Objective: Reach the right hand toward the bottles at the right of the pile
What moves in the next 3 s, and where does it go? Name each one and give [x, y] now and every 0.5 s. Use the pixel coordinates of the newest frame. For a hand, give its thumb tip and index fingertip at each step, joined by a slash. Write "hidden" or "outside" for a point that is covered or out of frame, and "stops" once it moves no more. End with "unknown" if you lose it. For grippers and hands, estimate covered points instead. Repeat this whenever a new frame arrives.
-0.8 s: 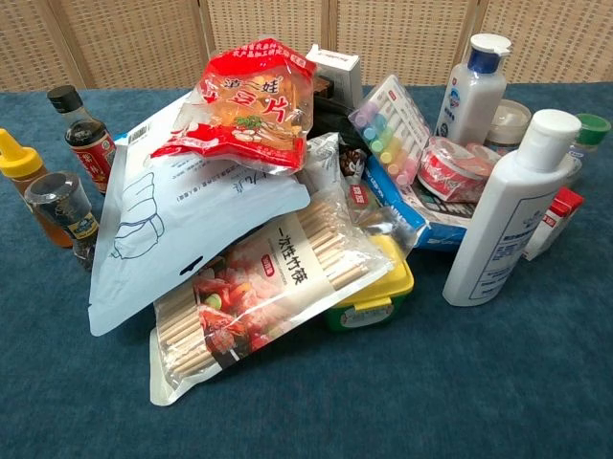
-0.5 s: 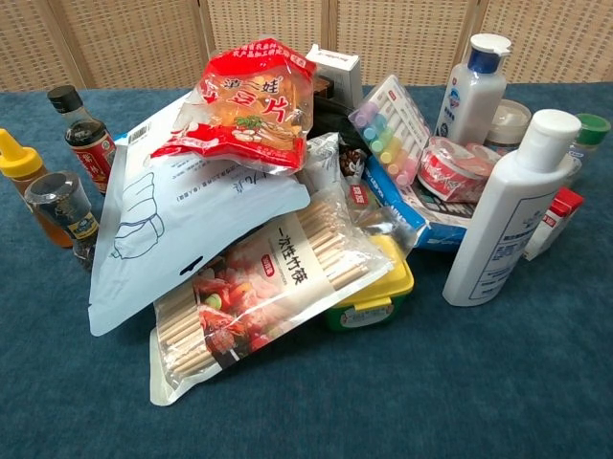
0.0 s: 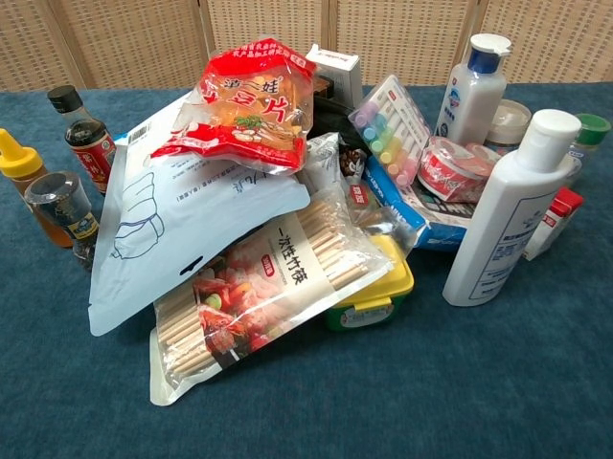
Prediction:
green-capped spice jar: [578, 154] [578, 154] [578, 154] [574, 153] [581, 163] [595, 137] hidden
right robot hand: outside outside [583, 167]/[588, 107] [569, 171]/[560, 107] [570, 168]/[573, 126] [586, 119]/[596, 112] outside

